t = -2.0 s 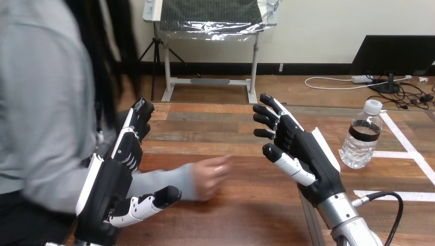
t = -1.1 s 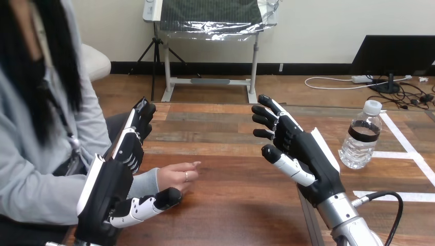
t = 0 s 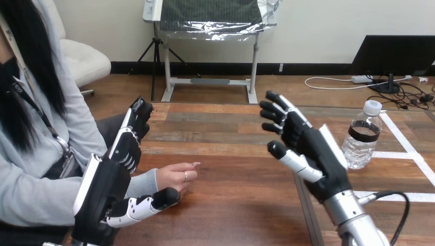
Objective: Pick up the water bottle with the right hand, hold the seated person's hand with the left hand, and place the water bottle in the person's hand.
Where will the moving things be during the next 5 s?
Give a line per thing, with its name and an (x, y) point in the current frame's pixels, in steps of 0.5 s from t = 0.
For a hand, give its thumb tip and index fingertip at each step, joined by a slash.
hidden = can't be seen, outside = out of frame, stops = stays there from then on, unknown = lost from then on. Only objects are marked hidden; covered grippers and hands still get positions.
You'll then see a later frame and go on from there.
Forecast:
left robot hand: (176, 195)/(141, 99) (174, 194)/(139, 98) (174, 194)/(139, 98) (173, 194)/(137, 97) (172, 193)/(135, 97) (171, 194)/(134, 97) (170, 194)/(133, 97) (168, 195)/(131, 99) (163, 196)/(125, 101) (158, 195)/(117, 101) (159, 200)/(120, 102)
right robot hand: (270, 145)/(268, 93) (292, 126)/(295, 74) (322, 94)/(334, 43) (340, 64)/(363, 19) (353, 41)/(386, 1) (347, 43)/(388, 4) (342, 52)/(386, 19) (340, 66)/(383, 41) (334, 83)/(375, 60) (334, 86)/(376, 67) (334, 96)/(374, 77)

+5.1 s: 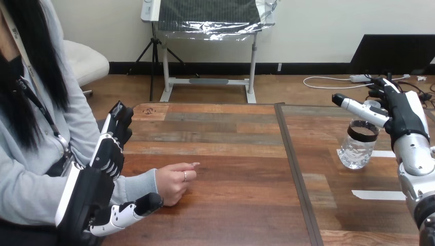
clear water bottle with black band: (362, 136) (359, 136) (357, 137) (356, 137) (354, 137) (351, 137) (349, 138) (348, 139) (346, 139) (344, 140) (342, 143)
right robot hand: (334, 98)/(374, 80) (334, 103)/(374, 83) (334, 108)/(374, 88) (332, 113)/(372, 92) (330, 118)/(370, 96) (326, 124)/(367, 102) (324, 128)/(363, 106) (323, 131)/(361, 109) (322, 134)/(360, 110) (321, 137)/(358, 112) (323, 136)/(356, 113)

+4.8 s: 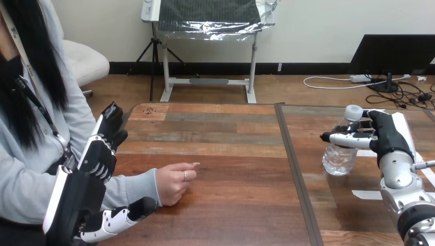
clear water bottle with black band: (343, 141) (341, 146) (340, 147) (336, 147) (334, 145) (329, 141) (319, 138) (311, 135) (307, 129) (303, 121) (301, 113)
left robot hand: (154, 204)/(113, 104) (154, 205)/(116, 105) (154, 205)/(117, 106) (155, 205)/(119, 107) (157, 206)/(121, 107) (163, 205)/(124, 110) (161, 202)/(123, 114) (154, 203)/(120, 119) (138, 208)/(108, 130) (125, 209)/(109, 135) (123, 210)/(119, 140)
right robot hand: (322, 137)/(357, 112) (325, 135)/(355, 114) (324, 133)/(355, 115) (321, 131)/(352, 115) (319, 130)/(350, 114) (316, 125)/(346, 110) (306, 123)/(337, 107) (298, 120)/(329, 104) (294, 115)/(324, 97) (292, 107)/(320, 88) (289, 100)/(316, 79)
human hand: (199, 163)/(196, 175) (199, 163)/(196, 175) (199, 163)/(196, 175) (199, 163)/(196, 175) (199, 163)/(196, 175) (199, 163)/(196, 175) (200, 164)/(196, 175) (200, 166)/(196, 177) (201, 172)/(197, 181) stops

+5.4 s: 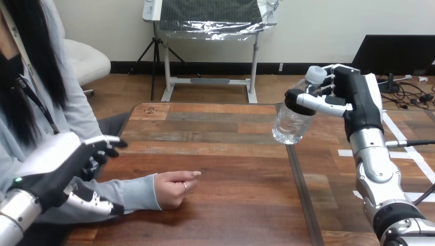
clear water bottle with black band: (298, 107) (296, 101) (294, 96) (292, 92) (291, 92) (289, 92) (287, 91) (285, 92) (278, 96) (268, 106) (257, 123)
left robot hand: (122, 211)/(126, 144) (122, 216)/(126, 157) (122, 222)/(126, 170) (122, 226)/(125, 179) (121, 228)/(122, 181) (119, 228)/(121, 184) (119, 227)/(120, 185) (120, 227)/(120, 184) (120, 228)/(121, 185) (120, 229)/(122, 185) (120, 231)/(126, 184)
right robot hand: (287, 94)/(313, 72) (286, 89)/(310, 67) (284, 84)/(306, 62) (283, 81)/(304, 58) (283, 81)/(303, 58) (282, 81)/(301, 58) (280, 80)/(298, 57) (279, 80)/(297, 57) (271, 85)/(289, 61) (261, 95)/(279, 71) (250, 112)/(267, 88)
human hand: (200, 173)/(196, 182) (199, 175)/(195, 184) (198, 177)/(193, 185) (196, 179)/(191, 187) (193, 181)/(189, 188) (190, 186)/(186, 194) (189, 190)/(183, 199) (189, 187)/(183, 198) (191, 189)/(184, 199) (193, 189)/(186, 202) (193, 179)/(198, 199)

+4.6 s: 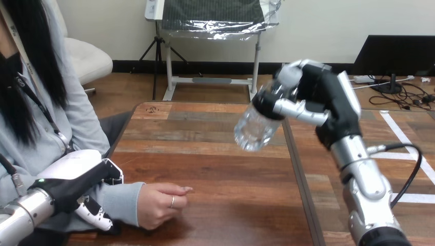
clear water bottle with black band: (266, 109) (254, 126) (243, 136) (234, 144) (230, 147) (226, 149) (219, 152) (218, 157) (217, 158) (218, 152) (219, 149)
left robot hand: (120, 230)/(122, 186) (120, 231)/(126, 184) (123, 227)/(131, 179) (128, 220)/(137, 171) (135, 211)/(144, 160) (140, 202)/(149, 150) (144, 197)/(154, 145) (145, 197)/(156, 146) (146, 197)/(156, 146) (148, 195)/(157, 144) (149, 194)/(158, 142)
right robot hand: (259, 98)/(277, 73) (248, 115)/(264, 91) (237, 125)/(252, 103) (228, 132)/(241, 110) (222, 137)/(235, 115) (216, 141)/(228, 117) (207, 144)/(218, 120) (206, 148)/(217, 125) (205, 149)/(216, 125) (205, 142)/(216, 120) (206, 140)/(218, 117)
human hand: (193, 190)/(187, 203) (192, 176)/(201, 199) (194, 167)/(216, 197) (196, 160)/(231, 194) (200, 151)/(241, 187) (202, 142)/(245, 181) (206, 141)/(248, 179) (207, 145)/(238, 175) (207, 146)/(234, 174) (207, 142)/(234, 169) (208, 140)/(235, 166)

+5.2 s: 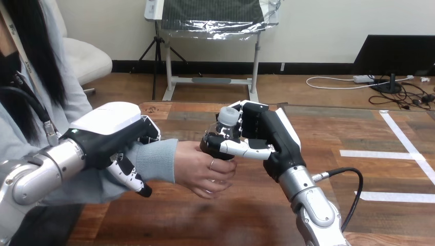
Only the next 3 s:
clear water bottle with black band: (220, 148) (219, 148) (219, 148) (217, 149) (213, 150) (209, 152) (207, 154)
left robot hand: (149, 193)/(158, 141) (151, 192)/(162, 140) (153, 192)/(167, 139) (155, 191)/(171, 136) (160, 193)/(175, 127) (164, 194)/(178, 118) (167, 195)/(181, 113)
right robot hand: (207, 139)/(218, 116) (207, 140)/(217, 115) (207, 140)/(217, 114) (207, 140)/(217, 111) (211, 137)/(223, 103) (215, 133)/(229, 95) (217, 131)/(233, 90)
human hand: (209, 139)/(236, 164) (209, 139)/(236, 164) (209, 139)/(236, 163) (208, 140)/(235, 163) (204, 142)/(231, 164) (200, 144)/(227, 166) (197, 145)/(224, 167)

